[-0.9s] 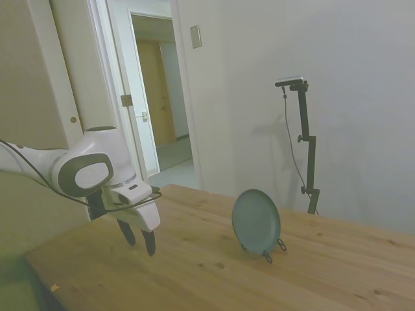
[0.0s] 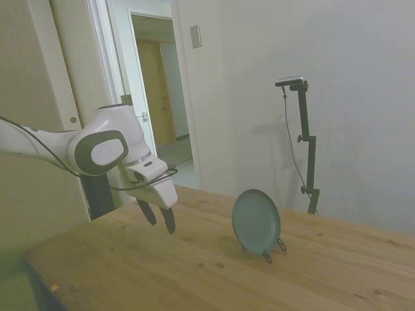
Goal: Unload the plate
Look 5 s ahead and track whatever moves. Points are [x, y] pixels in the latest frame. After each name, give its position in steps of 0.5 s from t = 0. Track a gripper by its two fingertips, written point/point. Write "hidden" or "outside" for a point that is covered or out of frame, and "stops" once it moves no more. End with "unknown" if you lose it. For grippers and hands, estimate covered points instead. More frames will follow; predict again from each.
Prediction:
black wire plate stand: [259, 238] [259, 238] [259, 238] [259, 238] [259, 238] [259, 238] [259, 238] [259, 238] [259, 238] [259, 238] [267, 241]
gripper: [173, 229]/[156, 222] [193, 205]/[177, 198] [217, 186]/[200, 180] [248, 188]/[229, 182] [258, 183]/[237, 179] [250, 184]/[230, 181] [249, 186]/[230, 185] [251, 193]/[232, 193] [253, 197]/[234, 197] [254, 198]/[235, 198] [250, 198]/[239, 198]

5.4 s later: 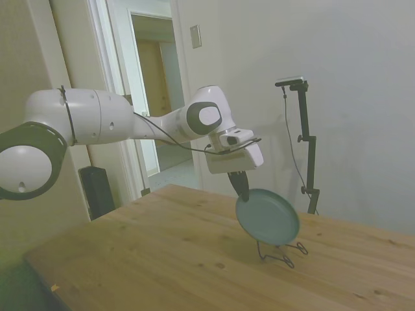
teal plate: [268, 217] [270, 208] [255, 188] [234, 190] [215, 212] [197, 233] [195, 243] [198, 249] [200, 256] [201, 259] [201, 260]
gripper: [248, 198]/[242, 198] [247, 195]/[247, 195] [238, 175]/[238, 175] [203, 159]/[203, 159] [174, 178]/[174, 178] [170, 211]/[170, 211] [173, 230]/[173, 230] [176, 240]/[176, 240] stops

